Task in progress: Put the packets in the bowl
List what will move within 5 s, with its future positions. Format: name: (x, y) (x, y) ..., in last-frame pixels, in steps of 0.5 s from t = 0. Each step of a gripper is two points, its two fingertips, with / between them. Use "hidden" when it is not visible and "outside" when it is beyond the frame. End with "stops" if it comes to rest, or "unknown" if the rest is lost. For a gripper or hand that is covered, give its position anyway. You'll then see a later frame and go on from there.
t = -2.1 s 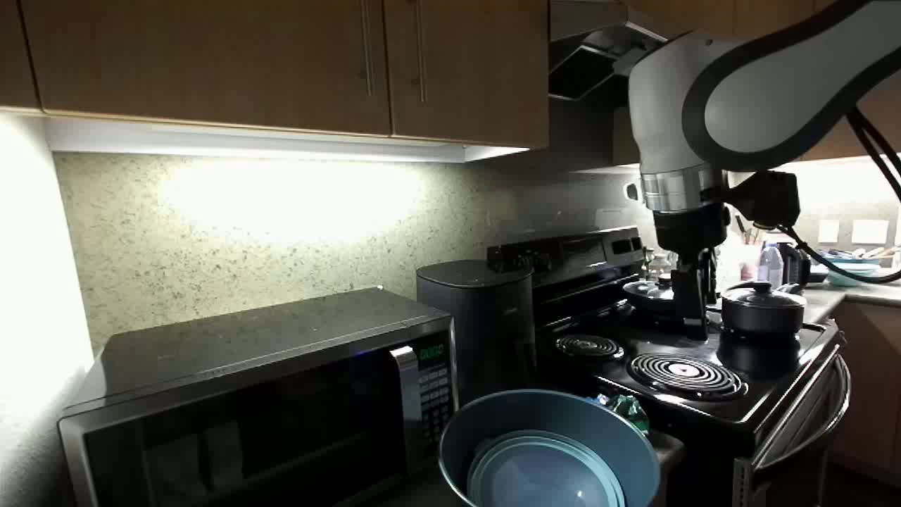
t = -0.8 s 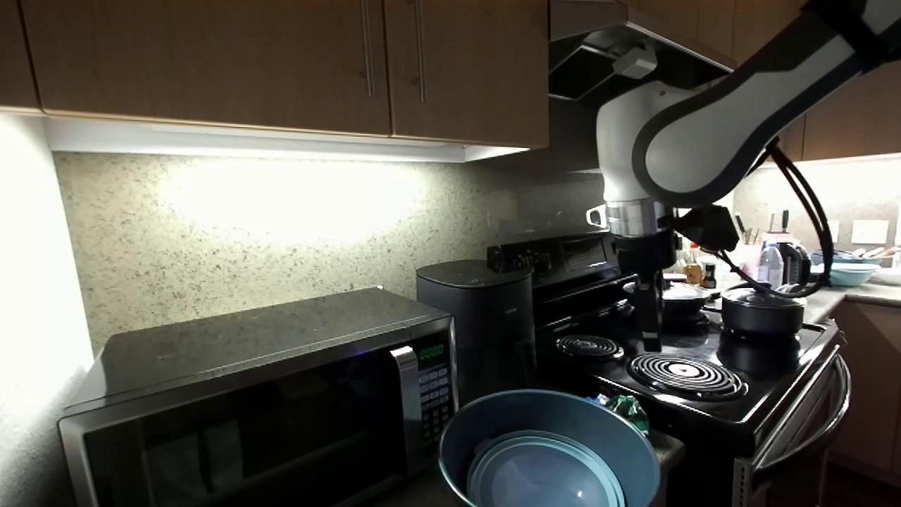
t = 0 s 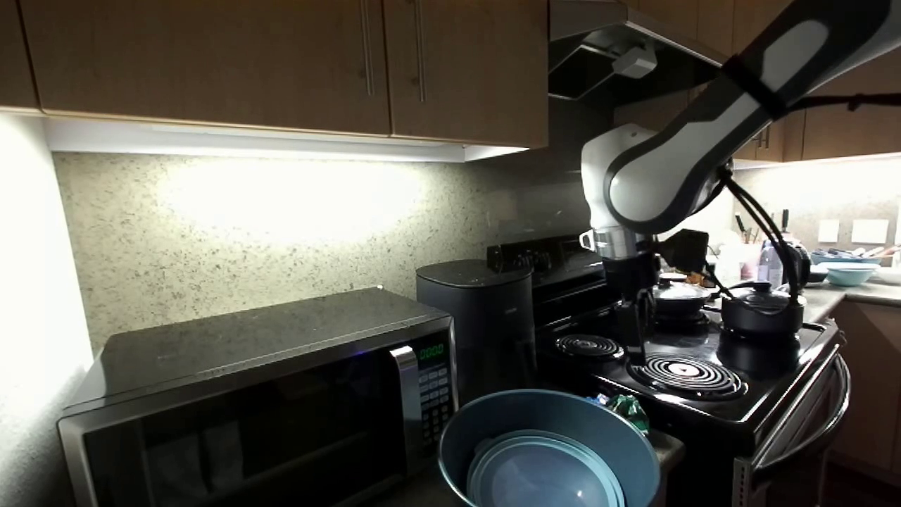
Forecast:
green snack packet: (624, 417) (624, 417) (624, 417) (624, 417) (624, 417) (624, 417) (624, 417) (624, 417) (624, 417) (624, 403) (624, 389)
black robot gripper: (636, 365)/(650, 342) (601, 374)/(623, 354) (597, 378)/(621, 359) (602, 387)/(625, 369) (608, 397)/(630, 380) (614, 406)/(635, 390) (614, 406)/(633, 392) (616, 407)/(632, 395) (622, 413)/(629, 407) (628, 392)/(635, 386) (635, 370)/(641, 366)

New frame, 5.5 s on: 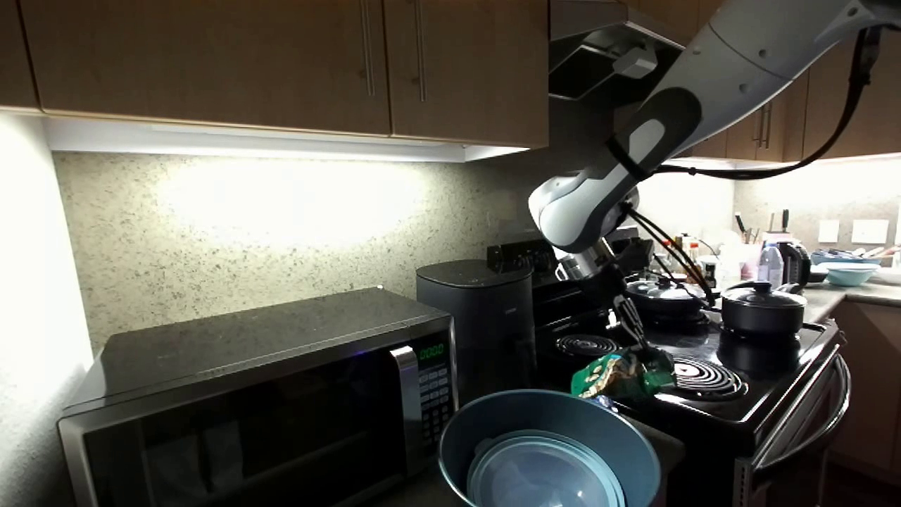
green snack packet: (624, 376) (627, 364) (583, 363) (539, 401) (539, 452) (542, 469) stops
black robot gripper: (641, 351)/(646, 346) (647, 337)/(653, 333) (607, 336)/(613, 332) (563, 372)/(568, 367) (561, 405)/(568, 386) (575, 390)/(584, 366) (595, 353)/(607, 334) (606, 372)/(620, 351) (598, 375)/(612, 355) (557, 380)/(571, 360) (539, 389)/(553, 372)

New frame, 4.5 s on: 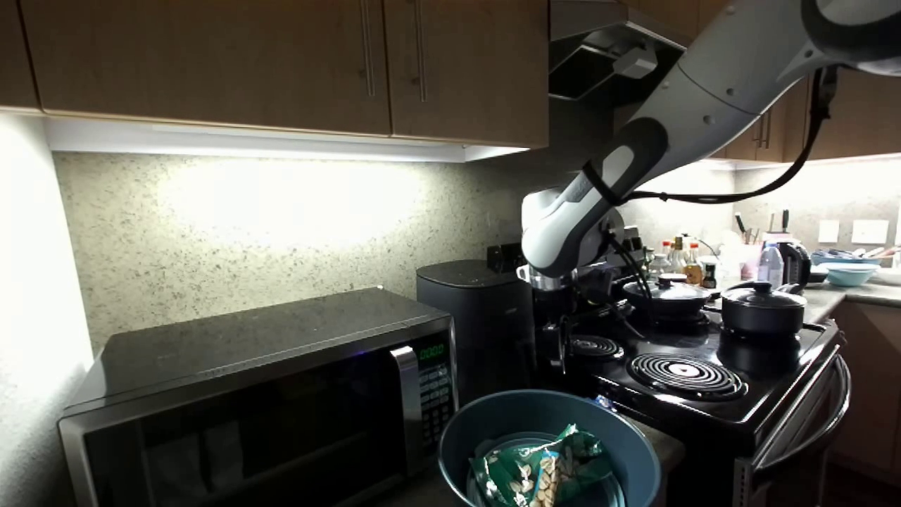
green snack packet: (542, 469) (542, 469) (541, 470) (545, 470) (545, 470) (545, 470) (545, 470) (545, 470) (544, 470) (543, 469) (541, 444)
black robot gripper: (555, 380)/(569, 361) (540, 390)/(554, 373) (553, 408)/(570, 392) (549, 403)/(567, 387) (551, 393)/(571, 376) (577, 389)/(596, 373) (587, 380)/(607, 362) (590, 383)/(609, 364) (584, 406)/(602, 386) (578, 437)/(596, 413) (576, 430)/(581, 422)

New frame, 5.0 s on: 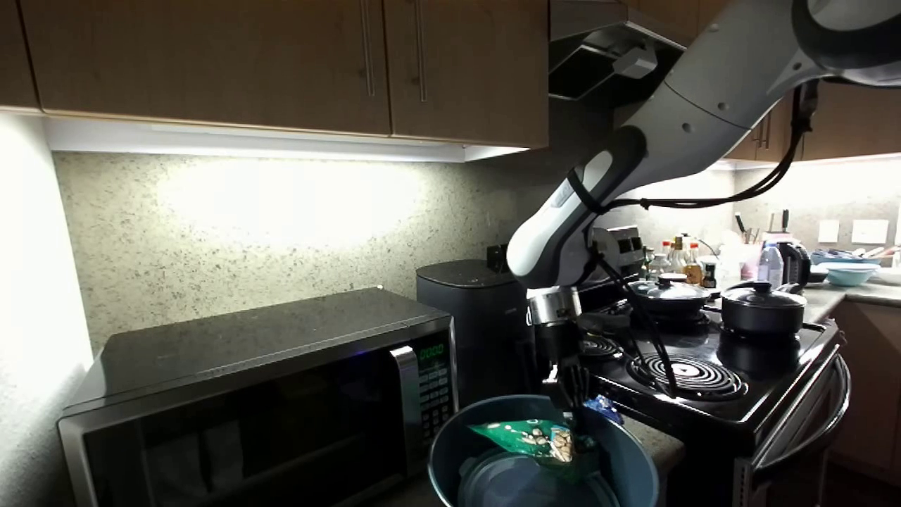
green snack packet: (541, 444) (521, 453) (500, 478) (496, 486) (503, 481) (511, 477) stops
large blue bowl: (543, 462) (517, 474) (505, 480) (504, 480) (509, 478) stops
black robot gripper: (576, 430)/(581, 422) (557, 441)/(563, 434) (540, 452)/(547, 444) (529, 443)/(544, 435) (521, 421)/(550, 415) (514, 399)/(556, 394) (515, 399)/(566, 396) (519, 405)/(577, 403) (522, 411)/(588, 410) (521, 418)/(583, 416) (525, 420)/(575, 418)

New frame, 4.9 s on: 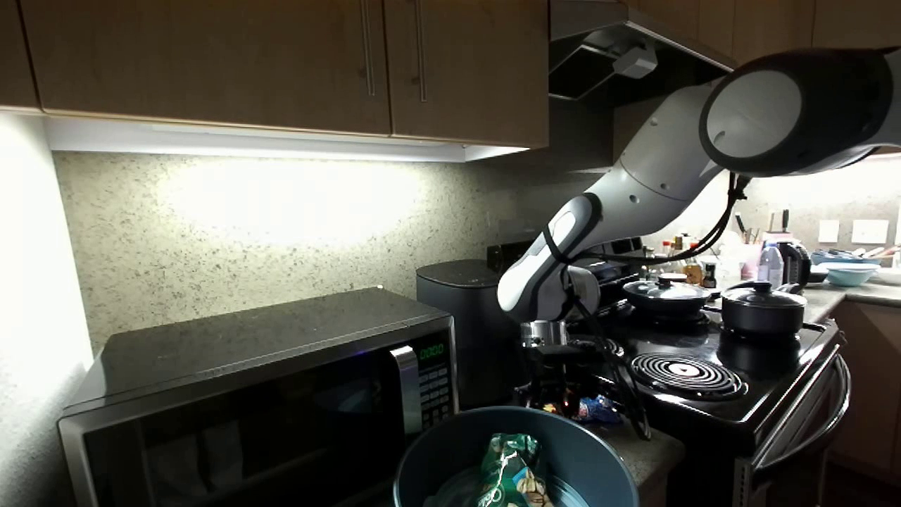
red snack packet: (556, 411) (556, 410) (560, 402) (561, 384) (543, 369) (532, 399) (520, 463) (508, 503) stops
black robot gripper: (522, 420)/(579, 418) (538, 417)/(560, 415) (553, 408)/(562, 406) (560, 388)/(568, 387) (548, 370)/(556, 368) (548, 401)/(555, 396) (549, 438)/(560, 421) (546, 439)/(568, 418) (548, 419)/(582, 409) (551, 399)/(596, 400) (551, 392)/(601, 398)

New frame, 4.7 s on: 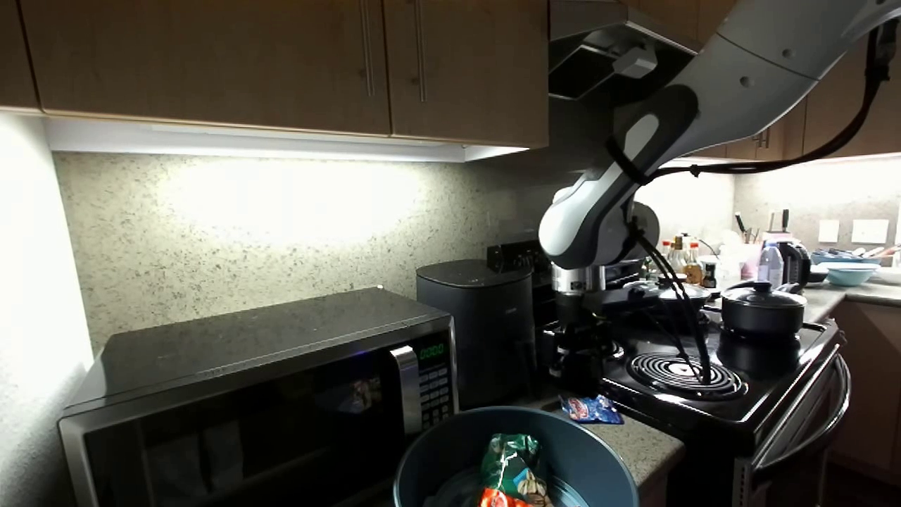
blue snack packet: (591, 410) (591, 410) (591, 410) (591, 410) (588, 410) (584, 410) (585, 410) (586, 410) (583, 409) (579, 405) (574, 389)
black robot gripper: (552, 390)/(602, 396) (551, 393)/(600, 400) (557, 401)/(607, 407) (567, 409)/(612, 414) (578, 413)/(602, 415) (585, 414)/(595, 415) (579, 413)/(599, 416) (568, 412)/(609, 417) (577, 413)/(600, 416) (584, 411)/(593, 412) (585, 393)/(593, 394)

